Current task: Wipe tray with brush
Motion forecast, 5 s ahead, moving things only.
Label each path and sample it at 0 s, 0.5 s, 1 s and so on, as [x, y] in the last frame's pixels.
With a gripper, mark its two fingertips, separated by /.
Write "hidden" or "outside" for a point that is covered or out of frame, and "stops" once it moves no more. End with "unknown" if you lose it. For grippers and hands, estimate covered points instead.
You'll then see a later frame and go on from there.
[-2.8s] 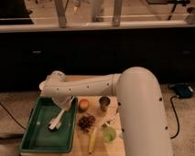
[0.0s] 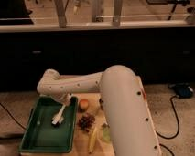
white dish brush: [62, 112] [62, 112] [62, 111] [62, 111] [60, 112] [59, 117] [61, 117] [63, 110] [56, 112] [56, 115] [65, 111]
robot's right gripper: [67, 107]/[65, 106] [68, 106]/[66, 105] [68, 105]/[67, 104] [68, 105]/[67, 104] [64, 104]/[62, 104] [59, 110]/[57, 110] [66, 110]/[64, 110] [67, 102]/[65, 102] [53, 104]/[51, 104] [58, 108]/[56, 109] [70, 104]/[68, 104]

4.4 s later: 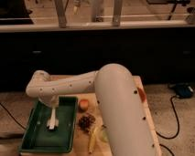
white dish brush: [53, 116] [66, 112] [63, 107] [49, 110] [55, 114] [61, 116] [61, 109] [55, 108] [52, 115] [54, 113] [57, 111]
robot's right gripper: [55, 108]/[53, 109] [69, 105]/[67, 105] [65, 100]/[63, 100] [51, 103]/[49, 103] [54, 109]/[51, 109] [64, 109]/[62, 109] [66, 100]/[64, 100] [56, 101]/[54, 101] [54, 110]/[52, 110] [65, 111]/[63, 111] [66, 103]/[64, 103]

